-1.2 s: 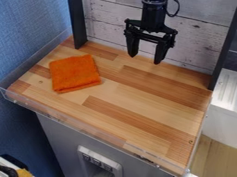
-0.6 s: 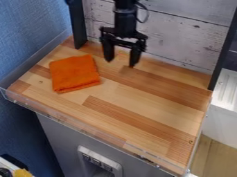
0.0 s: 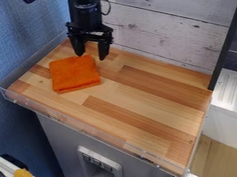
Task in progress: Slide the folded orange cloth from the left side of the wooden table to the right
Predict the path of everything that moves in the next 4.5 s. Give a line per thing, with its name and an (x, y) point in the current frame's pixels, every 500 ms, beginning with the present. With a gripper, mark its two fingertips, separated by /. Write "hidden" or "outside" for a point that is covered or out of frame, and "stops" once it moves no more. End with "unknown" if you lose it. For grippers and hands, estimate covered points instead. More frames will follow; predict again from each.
folded orange cloth: (75, 74) (75, 74) (75, 74) (75, 74) (83, 75) (107, 81) (133, 88) (140, 91) (142, 93) (142, 93)
black robot gripper: (80, 56)/(101, 60) (70, 54)/(90, 57) (74, 63)/(86, 65) (79, 73)/(83, 74) (89, 76)/(92, 77) (113, 83)/(116, 84) (138, 90)/(141, 91) (132, 83)/(142, 86) (113, 68)/(135, 75) (88, 51)/(111, 58)

